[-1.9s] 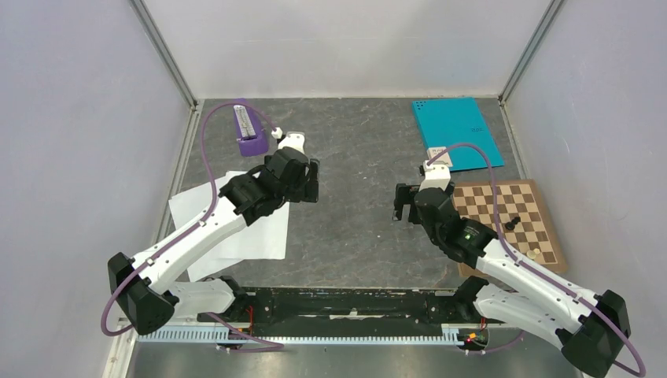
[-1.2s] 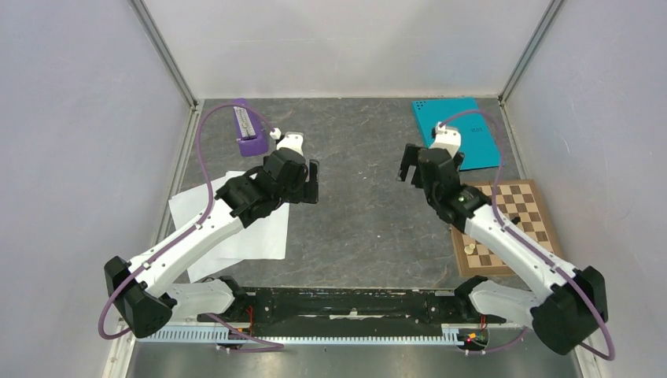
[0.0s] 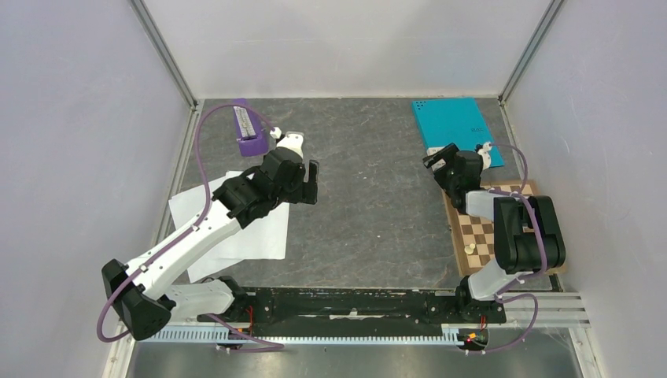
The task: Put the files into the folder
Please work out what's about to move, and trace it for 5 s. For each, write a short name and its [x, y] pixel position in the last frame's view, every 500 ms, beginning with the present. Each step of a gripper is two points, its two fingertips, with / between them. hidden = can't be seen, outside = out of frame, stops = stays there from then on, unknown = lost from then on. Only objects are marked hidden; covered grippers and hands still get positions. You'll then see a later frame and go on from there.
teal folder with black lining: [456, 134] [456, 134] [457, 133] [457, 130] [457, 128] [462, 119] [415, 121] [379, 154] [371, 167] [359, 180] [351, 190]
robot's left gripper: [288, 184]/[316, 188] [288, 184]/[316, 188] [289, 185]/[317, 189] [289, 184]/[317, 188] [291, 184]/[319, 188] [288, 180]/[316, 183] [278, 166]/[307, 158] [281, 149]/[308, 137] [284, 150]/[305, 137] [278, 176]/[297, 164] [240, 183]/[263, 169]
robot's right gripper: [426, 159]/[442, 179] [432, 155]/[443, 176] [431, 150]/[440, 171] [432, 147]/[437, 165] [438, 157]/[439, 163] [435, 149]/[435, 149] [385, 148]/[386, 148] [367, 203]/[368, 203] [364, 218]/[365, 218] [349, 239]/[367, 224] [323, 220]/[347, 202]

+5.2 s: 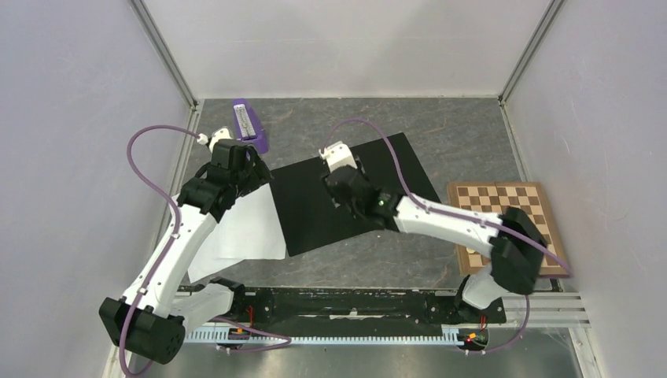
teal folder with black lining: [350, 193] [350, 193] [351, 195] [353, 200] [354, 219] [348, 225] [352, 227] [357, 230] stops
robot's left gripper: [246, 184]/[268, 171] [258, 189]/[281, 178] [264, 190]/[286, 180] [276, 194]/[298, 186] [303, 204]/[325, 198] [305, 211]/[326, 205] [308, 221]/[326, 215] [302, 226]/[315, 222] stops
robot's right gripper: [336, 187]/[354, 178] [352, 187]/[360, 182] [358, 192]/[364, 189] [365, 199]/[367, 198] [369, 220]/[372, 219] [355, 225]/[358, 224] [359, 233]/[366, 232] [363, 232]/[368, 230] [364, 234]/[366, 234] stops

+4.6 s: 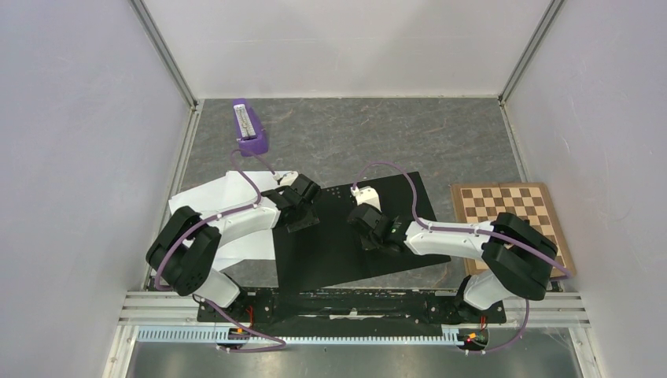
robot's left gripper: [301, 225]/[314, 221] [301, 224]/[314, 220] [301, 223]/[314, 219] [300, 222]/[312, 216] [300, 222]/[312, 216] [304, 220]/[320, 215] [308, 205]/[326, 201] [304, 203]/[322, 200] [301, 200]/[319, 197] stops
robot's right gripper: [364, 237]/[367, 235] [365, 237]/[367, 237] [367, 238]/[368, 237] [368, 236]/[370, 235] [369, 233]/[371, 232] [360, 221]/[372, 216] [373, 226]/[380, 224] [361, 227]/[367, 224] [355, 196]/[362, 194] [378, 220]/[379, 219] [360, 231]/[361, 231]

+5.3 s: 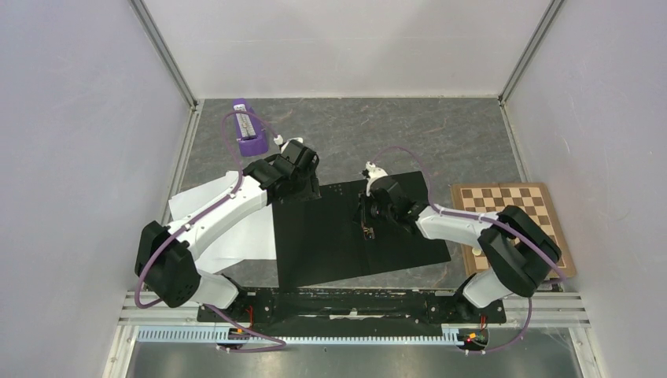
teal folder with black lining: [359, 229] [359, 229] [359, 227] [359, 226] [360, 222] [369, 196] [377, 176] stops
robot's left gripper: [299, 197]/[317, 194] [298, 197]/[317, 194] [299, 195]/[317, 192] [297, 194]/[316, 191] [295, 193]/[314, 189] [293, 192]/[312, 188] [285, 189]/[303, 184] [258, 191]/[278, 180] [203, 222]/[216, 200] [183, 247]/[190, 222] [185, 249]/[186, 224]
robot's right gripper: [354, 219]/[354, 218] [352, 203]/[353, 203] [351, 194]/[360, 192] [362, 215]/[375, 210] [365, 212]/[367, 211] [364, 190]/[367, 189] [382, 168]/[385, 167] [372, 168]/[393, 159] [307, 193]/[330, 181] [286, 216]/[307, 205] [284, 217]/[304, 205]

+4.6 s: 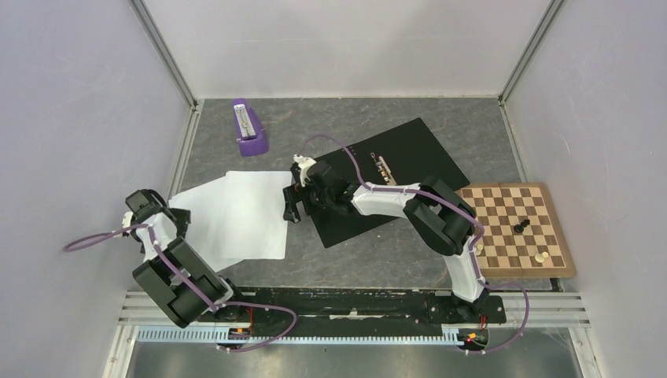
white paper sheets: [230, 220] [236, 217] [242, 213] [247, 212] [248, 214] [249, 212] [251, 209] [253, 206] [257, 205] [260, 204] [266, 190]
robot's left gripper: [182, 250]/[187, 224] [186, 247]/[187, 222] [203, 234]/[211, 210] [221, 239]/[234, 216] [195, 222]/[211, 200] [205, 227]/[220, 205] [215, 220]/[228, 202] [231, 210]/[232, 208] [236, 206]/[236, 206] [235, 201]/[235, 201] [242, 186]/[242, 186]
robot's right gripper: [285, 217]/[306, 205] [283, 216]/[303, 204] [278, 216]/[298, 205] [265, 214]/[285, 203] [264, 213]/[284, 200] [265, 215]/[285, 202] [258, 216]/[276, 203] [257, 215]/[274, 203] [263, 211]/[281, 200] [272, 210]/[291, 200] [297, 182]/[316, 177]

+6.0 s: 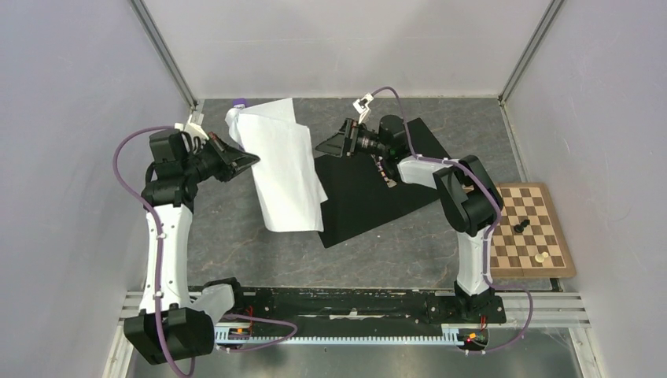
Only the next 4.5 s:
white paper sheets: [282, 166] [310, 142] [316, 132] [319, 127] [323, 125] [326, 120] [323, 118] [330, 127] [362, 140] [396, 142]
robot's left gripper: [258, 157]/[258, 157] [282, 131]/[282, 131] [290, 115]/[290, 115] [292, 114]/[292, 114] [300, 109]/[300, 109] [305, 103]/[305, 103] [308, 96]/[308, 96] [314, 105]/[314, 105] [335, 126]/[335, 126] [393, 115]/[393, 115]
robot's right gripper: [316, 150]/[324, 149] [342, 136]/[339, 144] [352, 126]/[343, 141] [352, 131]/[343, 148] [352, 138]/[344, 150] [349, 145]/[344, 151] [344, 149]/[344, 154] [350, 146]/[344, 154] [365, 151]/[381, 158] [426, 158]/[454, 169]

